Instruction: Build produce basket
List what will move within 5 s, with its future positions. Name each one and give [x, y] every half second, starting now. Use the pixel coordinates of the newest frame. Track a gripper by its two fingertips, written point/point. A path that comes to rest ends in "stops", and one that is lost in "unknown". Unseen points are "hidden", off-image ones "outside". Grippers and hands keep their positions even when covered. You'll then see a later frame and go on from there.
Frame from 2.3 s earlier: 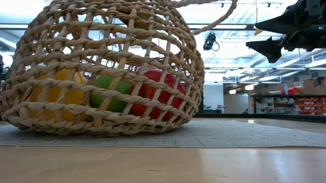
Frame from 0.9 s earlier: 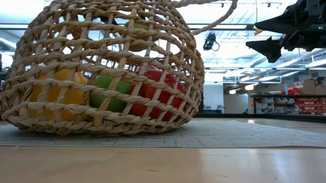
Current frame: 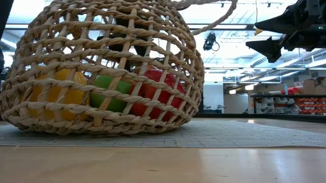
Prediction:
robot's left gripper: [147, 68]/[133, 76] [145, 50]/[141, 50] [140, 64]/[150, 61] [146, 88]/[156, 85] [156, 98]/[164, 95] [165, 96]/[171, 94] [163, 98]/[169, 96] [156, 103]/[162, 102] [146, 107]/[152, 106] [144, 111]/[149, 111] [138, 105]/[141, 105]

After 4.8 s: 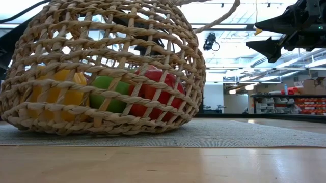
robot's left gripper: [143, 110]/[147, 110] [139, 94]/[143, 94] [124, 96]/[131, 97] [121, 90]/[134, 90] [115, 85]/[124, 88] [118, 78]/[126, 81] [122, 78]/[128, 81] [112, 77]/[116, 78] [108, 92]/[112, 93] [117, 96]/[125, 93] [115, 106]/[124, 104]

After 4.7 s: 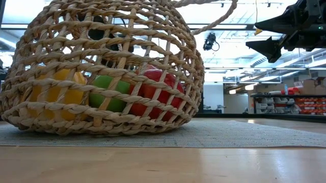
dark red apple: hidden hidden hidden hidden hidden [145, 69] [158, 36] hidden hidden hidden hidden
robot's left gripper: [120, 101]/[128, 98] [116, 106]/[124, 105] [117, 106]/[122, 105] [121, 97]/[126, 95] [128, 90]/[133, 86] [140, 75]/[145, 68] [155, 42]/[156, 29] [156, 11]/outside [153, 9]/outside [149, 17]/[136, 0] [164, 10]/[149, 6]

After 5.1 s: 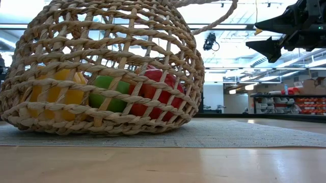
dark red apple: hidden hidden hidden [153, 14] [150, 28] hidden hidden [133, 23] [120, 45] [124, 43] [137, 45]
robot's left gripper: [168, 4]/outside outside outside [157, 19]/[147, 6] [157, 22]/[146, 25] outside/[143, 10] outside/[146, 8] [139, 26]/[140, 15] [129, 46]/[127, 34] [127, 50]/[124, 39] [145, 40]/[144, 29]

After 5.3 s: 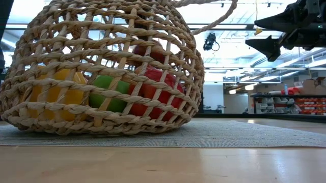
woven basket: [103, 64] [113, 66] [116, 67] stops
dark red apple: [150, 55] [152, 69] [147, 61] [151, 52] [159, 57] [167, 62] [171, 65] stops
yellow bell pepper: [59, 94] [90, 93] [101, 94] [110, 94] stops
green lime: [110, 95] [128, 92] [133, 93] [137, 94] stops
bright red apple: [157, 95] [167, 96] [171, 98] [174, 99] stops
robot's left gripper: [152, 54]/[149, 48] [149, 72]/[150, 67] [130, 55]/[127, 44] [147, 54]/[145, 43] [154, 61]/[153, 51] [116, 67]/[110, 58] [143, 16]/[144, 8] outside outside outside outside
robot's right gripper: [254, 25]/[245, 42] [254, 23]/[245, 41] [254, 22]/[245, 41] [254, 22]/[245, 41] [254, 22]/[245, 41] [254, 22]/[245, 41] [254, 22]/[245, 41] [254, 22]/[245, 41] [257, 7]/[247, 29] [252, 13]/[246, 34] [231, 41]/[233, 57]

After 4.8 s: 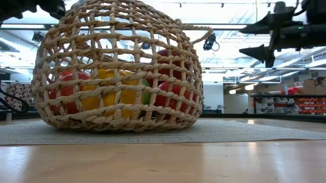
robot's left gripper: outside [74, 12]/[60, 0] stops
robot's right gripper: [240, 31]/[239, 50] [218, 53]/[223, 66] [210, 63]/[213, 75] [218, 66]/[217, 76] [223, 71]/[222, 80] [222, 72]/[222, 81] [223, 47]/[227, 64] [229, 21]/[224, 43] [195, 33]/[200, 50] [162, 40]/[167, 56] [149, 70]/[155, 82]

